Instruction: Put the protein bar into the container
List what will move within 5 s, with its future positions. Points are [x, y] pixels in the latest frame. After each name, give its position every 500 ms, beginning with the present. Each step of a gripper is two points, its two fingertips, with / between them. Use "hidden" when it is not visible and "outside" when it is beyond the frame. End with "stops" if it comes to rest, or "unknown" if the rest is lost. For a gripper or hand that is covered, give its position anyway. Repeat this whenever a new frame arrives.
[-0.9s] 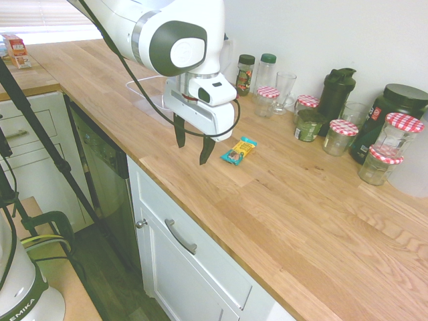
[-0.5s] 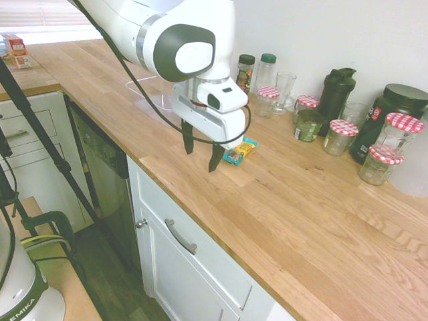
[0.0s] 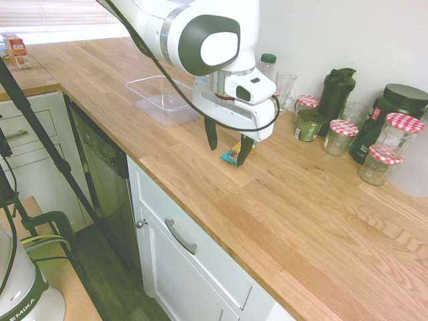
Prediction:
teal and yellow protein bar: [239, 151] [239, 151] [239, 151] [239, 151] [239, 151] [239, 152] [243, 154] [226, 134] [207, 110] [186, 90] [173, 83]
gripper: [240, 164]/[215, 149] [242, 157]/[219, 146] [244, 158]/[221, 148] [246, 158]/[224, 149] [252, 159]/[229, 149] [252, 158]/[229, 150] [247, 158]/[235, 153] [247, 153]/[238, 150] [221, 112]/[212, 110] [188, 91]/[179, 90] [175, 83]/[167, 84]

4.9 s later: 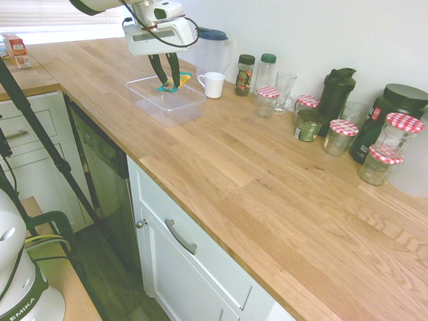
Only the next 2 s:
teal and yellow protein bar: [174, 82] [167, 85] [171, 90] [171, 98] [171, 106]
gripper: [177, 83]/[169, 84] [170, 85]/[162, 86] [173, 91]/[166, 91] stops

